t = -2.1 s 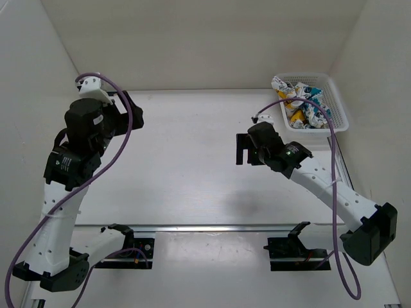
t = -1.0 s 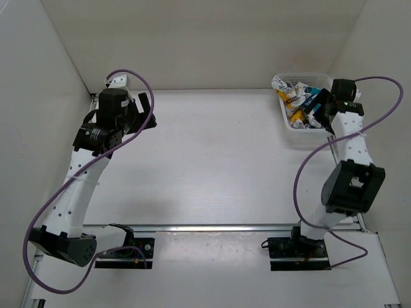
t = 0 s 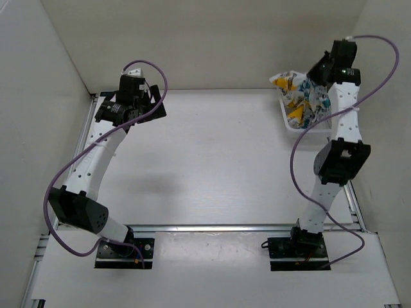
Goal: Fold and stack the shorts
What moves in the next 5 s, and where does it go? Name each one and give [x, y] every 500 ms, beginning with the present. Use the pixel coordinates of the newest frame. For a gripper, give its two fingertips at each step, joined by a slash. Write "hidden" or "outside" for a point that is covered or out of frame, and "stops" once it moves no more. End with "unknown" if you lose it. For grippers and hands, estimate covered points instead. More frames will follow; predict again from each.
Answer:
patterned shorts: [304, 99] [223, 140] [195, 162] [194, 162] [195, 156] [200, 133] [203, 115] [197, 157] [210, 184] [210, 183] [210, 176]
robot's left gripper: [140, 117]/[162, 112] [121, 119]/[142, 109] [142, 143]/[143, 143] [156, 160]/[173, 153] [168, 149]/[168, 149] [161, 77]/[161, 77] [147, 81]/[147, 81] [149, 89]/[168, 81] [161, 155]/[161, 155] [169, 203]/[174, 201] [171, 176]/[171, 176]
robot's right gripper: [307, 75]/[307, 75] [223, 103]/[232, 102] [239, 157]/[245, 157] [199, 194]/[218, 188] [196, 185]/[196, 185] [249, 86]/[249, 86] [267, 98]/[267, 98] [253, 97]/[275, 97] [269, 153]/[270, 154] [259, 179]/[274, 188] [261, 188]/[267, 194]

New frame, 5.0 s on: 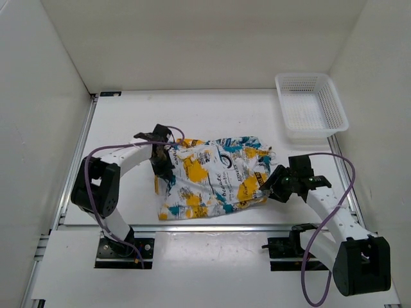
patterned shorts: [211, 178] [205, 158] [205, 162] [207, 167] [210, 170] [212, 172] [217, 168] [216, 155] [195, 95] [205, 150] [209, 167]
robot's left gripper: [171, 179]/[171, 179] [164, 118]/[164, 118] [153, 125]/[153, 125] [155, 147]/[166, 144] [158, 192]/[169, 188] [171, 210]/[181, 207] [176, 186]/[176, 186] [171, 153]/[171, 153] [144, 93]/[144, 93] [151, 180]/[159, 177] [162, 208]/[173, 205]
robot's right gripper: [261, 188]/[269, 195] [262, 135]/[262, 135] [268, 151]/[268, 151] [271, 174]/[271, 174] [272, 173]/[272, 173] [272, 172]/[272, 172] [272, 172]/[272, 172] [270, 147]/[270, 147] [275, 92]/[275, 92] [260, 171]/[268, 174] [264, 173]/[278, 179]

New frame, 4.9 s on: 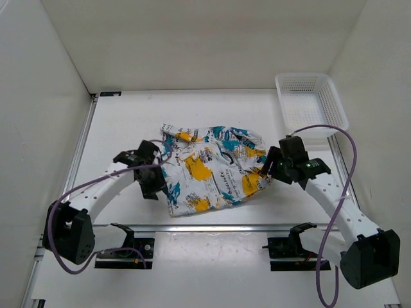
patterned shorts: [209, 167] [211, 166] [213, 165] [213, 165] [212, 166] [211, 166] [211, 166] [211, 165] [211, 164] [209, 163] [203, 149]
robot's left gripper: [158, 198]/[167, 194] [175, 215]/[175, 215] [174, 192]/[174, 192] [165, 191]/[176, 189] [169, 196]/[170, 195] [171, 214]/[184, 204] [172, 212]/[180, 205] [173, 203]/[173, 203] [170, 194]/[170, 194] [162, 189]/[162, 189] [155, 152]/[155, 152]
robot's right gripper: [261, 171]/[276, 176] [268, 185]/[280, 191] [269, 184]/[269, 184] [268, 180]/[268, 180] [269, 179]/[269, 179] [268, 178]/[268, 178] [269, 178]/[269, 178] [262, 177]/[276, 183] [263, 185]/[274, 191] [262, 181]/[268, 185] [263, 144]/[263, 144]

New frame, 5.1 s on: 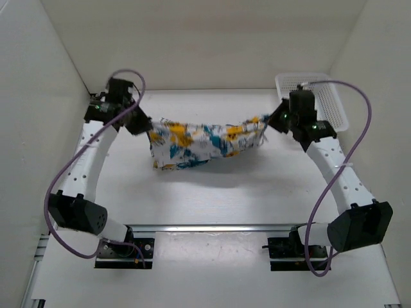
patterned shorts: [200, 143] [199, 116] [210, 164] [196, 163] [191, 148] [193, 159] [196, 169] [196, 169] [193, 155] [192, 164] [196, 168]
robot's left gripper: [152, 128]/[152, 128] [113, 88]/[113, 88] [91, 101]/[91, 101] [140, 82]/[140, 82] [141, 90]/[141, 90] [143, 126]/[143, 126] [157, 189]/[157, 189] [149, 171]/[149, 171] [137, 109]/[137, 109] [143, 141]/[143, 141] [157, 187]/[157, 187]
robot's right gripper: [265, 120]/[265, 120] [297, 90]/[297, 90] [321, 99]/[321, 99] [259, 106]/[259, 106] [244, 102]/[244, 102] [254, 127]/[254, 127] [264, 162]/[264, 162] [260, 147]/[260, 147] [246, 101]/[246, 101] [249, 129]/[249, 129] [258, 153]/[258, 153]

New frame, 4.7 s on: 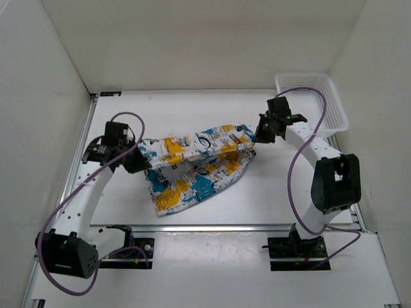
patterned shorts: [195, 166] [197, 170] [198, 172] [198, 172] [198, 172] [198, 174] [199, 176] [201, 175] [207, 173] [210, 170] [199, 172]
robot's left gripper: [150, 165]/[150, 165] [152, 200]/[163, 191] [149, 197]/[166, 186] [156, 205]/[165, 200] [158, 191]/[158, 191] [154, 187]/[154, 187] [150, 202]/[165, 195] [148, 191]/[161, 183] [159, 183]/[159, 182] [166, 177]/[166, 177] [166, 175]/[166, 175]
robot's right gripper: [253, 140]/[253, 140] [251, 159]/[265, 163] [254, 154]/[270, 160] [255, 155]/[259, 156] [256, 151]/[256, 151] [252, 148]/[252, 148] [248, 162]/[264, 167] [246, 159]/[249, 160] [266, 156]/[266, 156] [264, 148]/[264, 148] [197, 148]/[197, 148]

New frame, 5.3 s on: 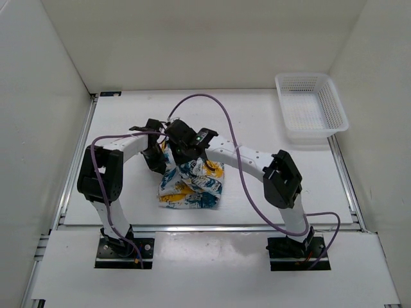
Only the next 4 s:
patterned shorts: [191, 175] [187, 174] [186, 173] [186, 173] [176, 169] [175, 169] [175, 169] [183, 168] [213, 168]
robot's left gripper: [164, 173]/[164, 173] [149, 162]/[151, 161] [163, 151]/[165, 150] [176, 167]/[176, 167] [163, 155]/[164, 155] [140, 168]/[160, 162] [134, 167]/[153, 159] [162, 170]/[165, 169] [170, 166]/[189, 161]
robot's right gripper: [178, 161]/[178, 161] [157, 161]/[173, 155] [207, 160]/[207, 160] [210, 168]/[226, 169] [201, 178]/[209, 178] [195, 174]/[212, 175] [216, 150]/[236, 150] [233, 153]/[254, 154] [255, 149]/[278, 153]

